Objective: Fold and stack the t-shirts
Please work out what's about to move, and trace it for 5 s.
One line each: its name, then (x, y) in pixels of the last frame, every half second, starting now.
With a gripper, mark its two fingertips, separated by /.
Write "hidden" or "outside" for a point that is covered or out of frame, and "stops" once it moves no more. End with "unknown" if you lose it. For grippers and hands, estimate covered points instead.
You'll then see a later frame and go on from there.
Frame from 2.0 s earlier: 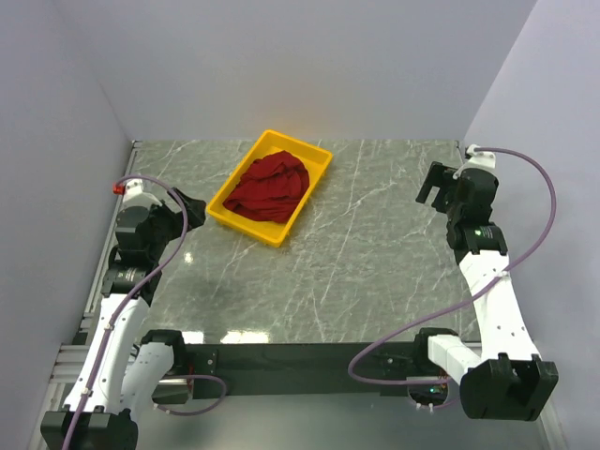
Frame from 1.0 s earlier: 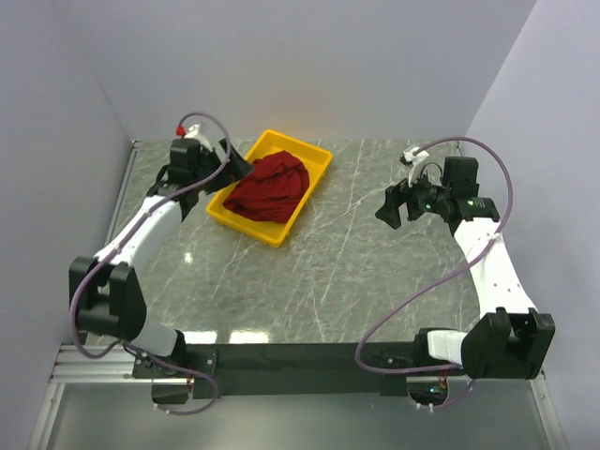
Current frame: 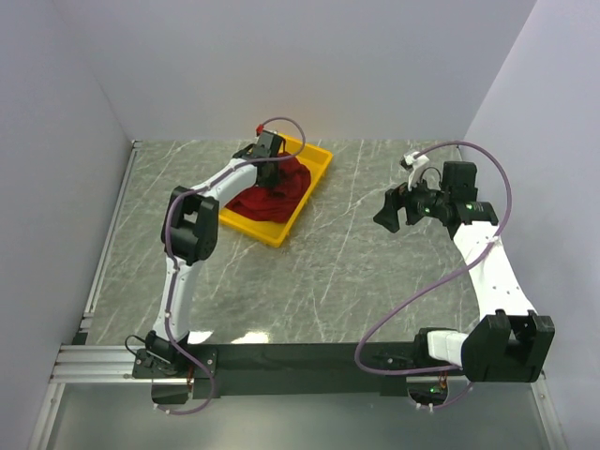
red t-shirt: (271, 189) (273, 163) (309, 150) (345, 138) (349, 193) (348, 231) stops
yellow plastic tray: (270, 188) (270, 188) (270, 188) (270, 188) (270, 188) (270, 188) (270, 188) (273, 185) (259, 184) (221, 188) (173, 191)
robot's left gripper: (272, 183)/(272, 183) (286, 102)/(286, 102) (336, 30)/(336, 30) (347, 22)/(347, 22) (360, 183)/(360, 183) (311, 170)/(340, 178) (224, 207)/(246, 191) (232, 232)/(239, 211) (239, 222)/(241, 218) (195, 237)/(195, 233) (161, 239)/(161, 235)
robot's right gripper: (374, 218)/(395, 202) (394, 201)/(420, 186) (410, 185)/(441, 177) (429, 177)/(463, 177) (430, 180)/(465, 178) (412, 198)/(442, 189) (389, 220)/(413, 207) stops

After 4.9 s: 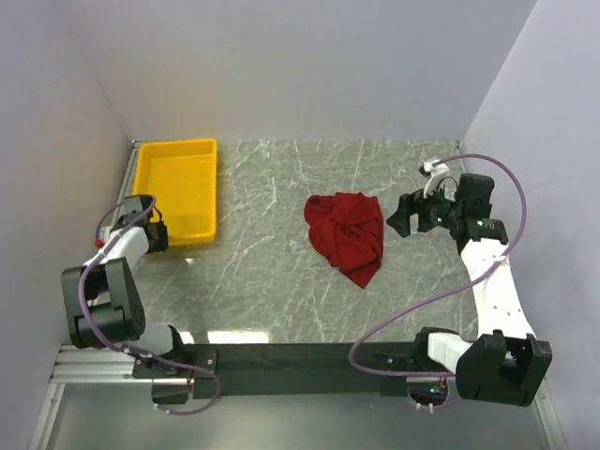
red t-shirt: (348, 233) (348, 233) (348, 233) (348, 233) (348, 232) (344, 202) (345, 222) stops
robot's left gripper: (165, 242)/(165, 238) (155, 249)/(154, 233) (151, 231)/(160, 203) (206, 224)/(221, 206) (206, 224)/(223, 209) (199, 204)/(218, 194) (257, 192)/(276, 204) (308, 188)/(323, 206) (325, 182)/(334, 202) (320, 172)/(331, 196) (322, 180)/(333, 203)
robot's right gripper: (387, 221)/(411, 207) (387, 221)/(411, 207) (377, 229)/(398, 214) (359, 216)/(376, 202) (363, 205)/(363, 205) (373, 137)/(373, 137) (364, 162)/(364, 162) (366, 166)/(366, 166) (366, 170)/(366, 170) (368, 163)/(368, 163) (366, 163)/(366, 163)

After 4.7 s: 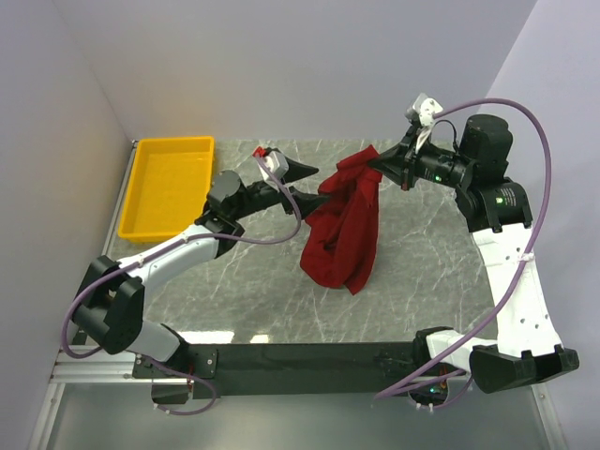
red t-shirt: (344, 225) (342, 226) (340, 228) (328, 238) (328, 239) (319, 233) (309, 227) (316, 223) (322, 232) (327, 230) (329, 227)
robot's left gripper: (318, 173)/(330, 198) (328, 184)/(330, 188) (297, 179)/(297, 179) (280, 187)/(280, 187) (276, 189)/(276, 189) (259, 192)/(259, 192) (214, 173)/(214, 173) (206, 136)/(206, 136) (262, 178)/(262, 178) (268, 159)/(271, 159) (245, 157)/(266, 151)
robot's right gripper: (368, 161)/(368, 161) (365, 165)/(365, 165) (354, 167)/(370, 158) (359, 236)/(373, 226) (363, 256)/(376, 249) (386, 239)/(386, 239) (420, 186)/(420, 186) (425, 154)/(425, 154) (399, 185)/(399, 185) (391, 167)/(399, 165) (395, 192)/(415, 180)

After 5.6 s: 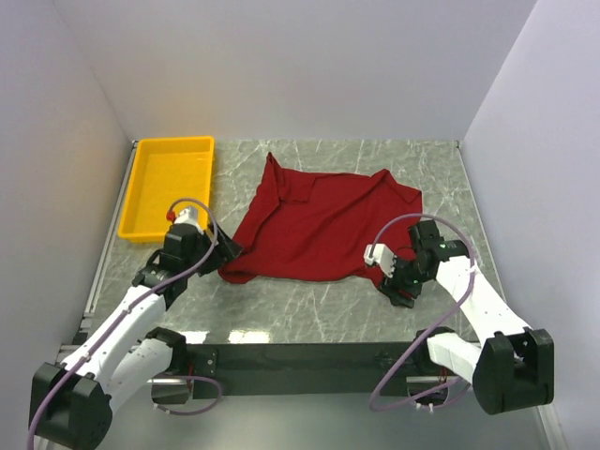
red t-shirt: (329, 229) (329, 229) (329, 229) (329, 229) (328, 235) (329, 240) (331, 246) stops
robot's left gripper: (221, 259)/(241, 247) (219, 278)/(237, 262) (221, 271)/(226, 268) (218, 259)/(218, 259) (209, 259)/(209, 259) (218, 277)/(220, 275) (205, 230)/(226, 219) (227, 205)/(246, 197) (225, 216)/(243, 206) (224, 219)/(242, 209) (231, 206)/(249, 197)
robot's right gripper: (391, 304)/(396, 284) (397, 308)/(401, 293) (398, 301)/(398, 298) (413, 298)/(413, 298) (442, 297)/(442, 297) (442, 300)/(443, 297) (425, 269)/(438, 250) (394, 201)/(406, 194) (400, 194)/(403, 193) (412, 177)/(412, 177) (406, 177)/(425, 168)

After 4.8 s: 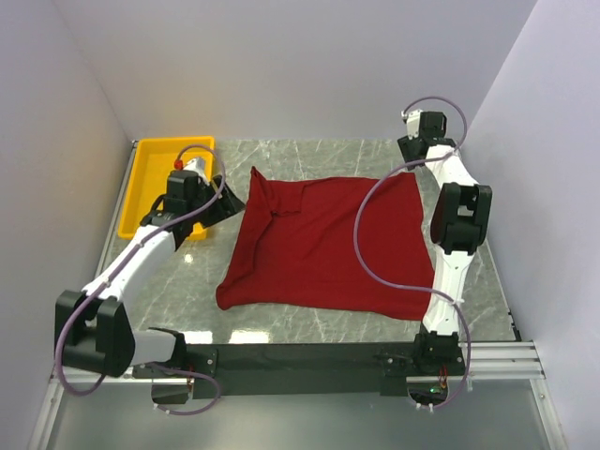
robot's left gripper: (226, 215)/(244, 205) (247, 179)/(263, 172) (277, 214)/(292, 207) (269, 218)/(281, 207) (274, 208)/(277, 204) (281, 194)/(281, 194) (291, 174)/(292, 172) (276, 174)/(280, 171) (272, 177)/(281, 173) (282, 183)/(292, 179) (288, 176)/(288, 176)
robot's right gripper: (411, 164)/(431, 155) (393, 189)/(411, 179) (382, 208)/(397, 200) stops

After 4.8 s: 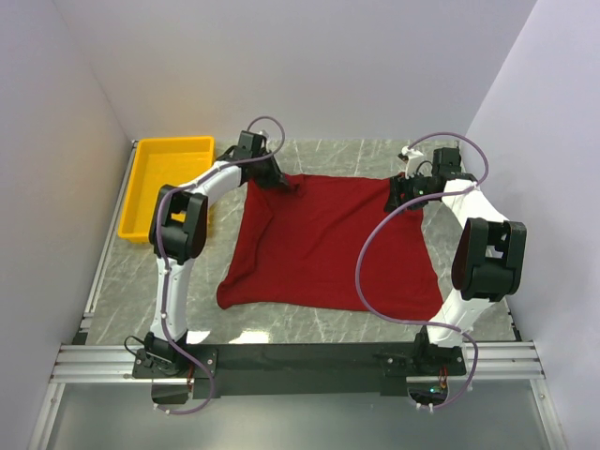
robot's left gripper: (287, 184)/(289, 183) (288, 156)/(288, 156) (272, 187)/(282, 179) (280, 190)/(289, 183) (293, 172)/(293, 172) (271, 155)/(276, 140) (247, 144)/(265, 141) (254, 157)/(270, 170) (256, 164)/(268, 179) (254, 169)/(258, 173) (255, 168)/(255, 168)

